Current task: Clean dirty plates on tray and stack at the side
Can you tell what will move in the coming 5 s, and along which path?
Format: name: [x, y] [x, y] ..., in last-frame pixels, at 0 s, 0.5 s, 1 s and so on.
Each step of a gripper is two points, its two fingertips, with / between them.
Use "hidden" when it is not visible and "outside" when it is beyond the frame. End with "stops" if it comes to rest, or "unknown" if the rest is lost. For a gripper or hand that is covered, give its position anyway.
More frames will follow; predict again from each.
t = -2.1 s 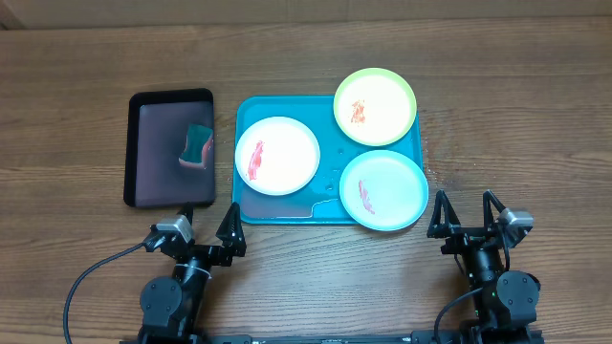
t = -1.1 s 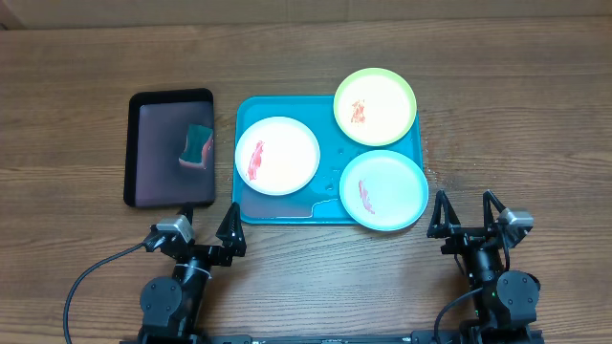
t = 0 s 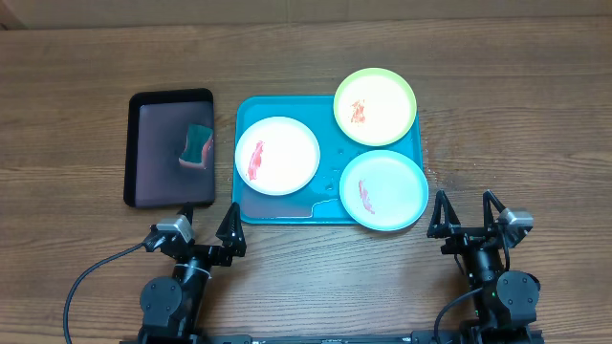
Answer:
robot's left gripper: [192, 204]/[235, 204] [192, 204]/[235, 204] [195, 204]/[238, 205] [183, 201]/[231, 205] [165, 181]/[220, 182] [198, 155]/[256, 168] [243, 130]/[304, 145] [246, 100]/[304, 113] [197, 84]/[255, 83] [214, 91]/[269, 92] [191, 130]/[241, 117]
robot's right gripper: [439, 193]/[486, 193] [439, 193]/[486, 193] [439, 193]/[486, 193] [439, 193]/[486, 193] [439, 193]/[486, 193] [439, 193]/[486, 193] [440, 192]/[486, 192] [436, 194]/[482, 192] [440, 152]/[489, 158] [421, 116]/[468, 123] [412, 123]/[457, 130]

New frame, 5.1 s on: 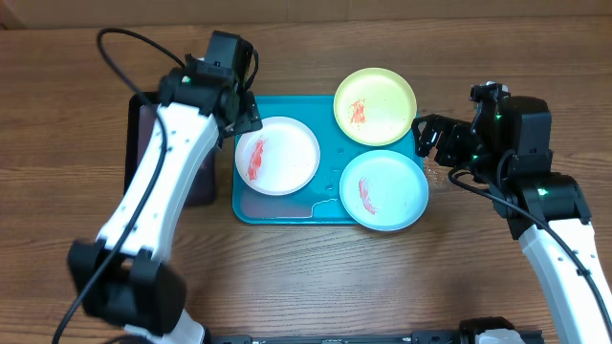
robot's left gripper: [190, 133]/[239, 120] [191, 128]/[235, 113] [183, 116]/[225, 106] [179, 116]/[222, 113] [178, 112]/[215, 109] [178, 130]/[201, 126] [188, 147]/[202, 147] [192, 147]/[208, 148] [191, 146]/[209, 147] [189, 139]/[206, 140] [188, 145]/[203, 145]

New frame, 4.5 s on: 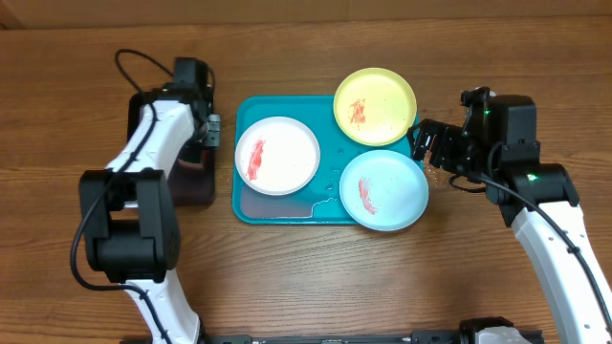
green and pink sponge: [197, 146] [197, 146] [197, 146] [196, 148] [195, 151] [212, 143] [232, 134] [251, 126] [251, 128] [252, 130] [253, 133]
robot's left gripper: [189, 140]/[205, 141] [188, 146]/[204, 146] [190, 147]/[204, 148] [192, 147]/[204, 147] [198, 150]/[198, 150] [182, 115]/[183, 115] [219, 119]/[219, 119] [255, 118]/[255, 118] [254, 120]/[254, 120] [252, 117]/[252, 117] [252, 126]/[252, 126]
robot's right gripper: [408, 132]/[452, 140] [408, 132]/[452, 140] [408, 132]/[452, 140] [408, 132]/[452, 140] [408, 132]/[452, 140] [408, 133]/[452, 141] [409, 133]/[451, 141] [375, 132]/[396, 138] [315, 137]/[333, 139] [324, 151]/[336, 152] [326, 156]/[327, 156]

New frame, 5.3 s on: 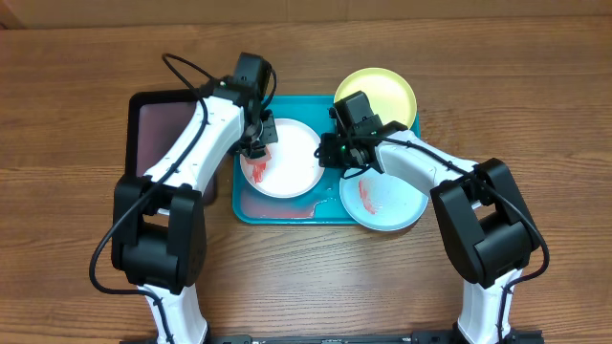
green and pink sponge: [257, 150] [264, 171] [266, 173] [269, 174] [291, 147] [268, 176] [292, 166] [274, 157] [273, 162] [273, 161] [248, 105]
white plate: [282, 158] [282, 162] [282, 165] [282, 167] [280, 163] [280, 171] [279, 165] [278, 161] [278, 164] [281, 168] [297, 161]
robot's left gripper: [257, 143]/[257, 143] [267, 166]/[267, 166] [283, 156]/[283, 156] [262, 169]/[262, 169] [293, 143]/[293, 143] [264, 177]/[265, 177] [298, 165]/[298, 165] [255, 167]/[255, 167] [286, 153]/[286, 153] [273, 160]/[273, 160] [249, 98]/[250, 98]
robot's right gripper: [327, 158]/[327, 158] [327, 158]/[327, 158] [326, 158]/[327, 158] [325, 159]/[326, 159] [324, 159]/[324, 159] [323, 160]/[323, 160] [323, 160]/[324, 160] [322, 161]/[323, 161] [324, 160]/[324, 160] [326, 170]/[326, 170] [343, 156]/[343, 156]

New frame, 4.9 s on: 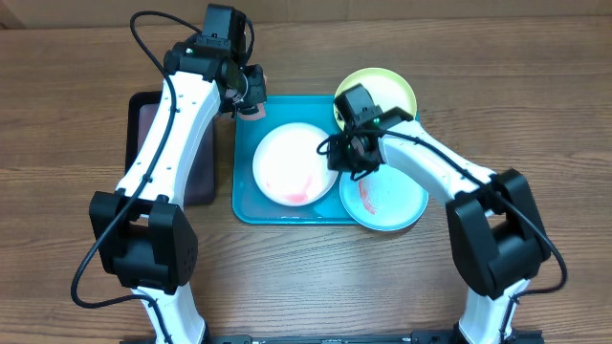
white plate: [295, 164] [309, 136] [317, 131] [323, 131] [361, 133] [447, 136] [476, 146] [472, 152] stops
light blue plate: [383, 190] [383, 190] [383, 190] [383, 190] [383, 190] [383, 190] [383, 190] [383, 190] [383, 190] [382, 186] [331, 175]
robot's right gripper: [341, 163]/[341, 163] [357, 132]/[357, 132] [347, 120]/[347, 120] [356, 132]/[356, 132] [422, 110]/[422, 110] [519, 151]/[519, 151] [509, 172]/[516, 180] [476, 154]/[491, 166] [421, 186]/[438, 191] [427, 190]/[427, 190] [375, 174]/[375, 174]

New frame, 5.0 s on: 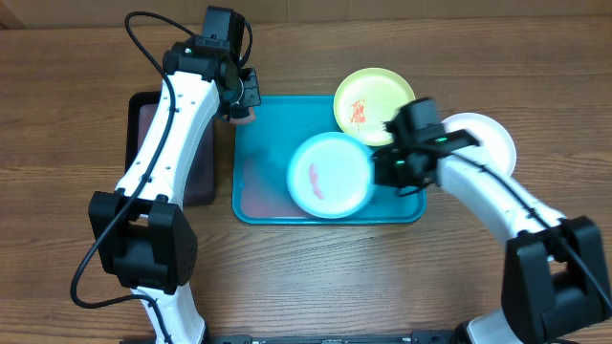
green and pink sponge: [241, 109] [240, 113] [251, 130] [267, 155] [297, 175] [302, 179] [285, 172] [304, 173] [280, 167] [297, 174] [286, 163]
light blue plate: [331, 175] [302, 169] [302, 169] [300, 169] [302, 171] [300, 168] [298, 168] [299, 171] [296, 175] stops
robot's left gripper: [241, 102]/[241, 101] [240, 105]/[241, 105] [263, 129]/[263, 129] [270, 146]/[270, 146] [291, 174]/[291, 174] [301, 173]/[301, 173] [276, 172]/[276, 172] [309, 159]/[310, 159] [270, 173]/[270, 173] [308, 163]/[308, 163] [261, 167]/[261, 167]
robot's right gripper: [375, 174]/[375, 174] [342, 173]/[349, 175] [344, 167]/[350, 168] [344, 170]/[344, 170] [344, 170]/[344, 170] [344, 169]/[344, 169] [343, 171]/[343, 171] [343, 171]/[343, 171] [340, 174]/[340, 174] stops

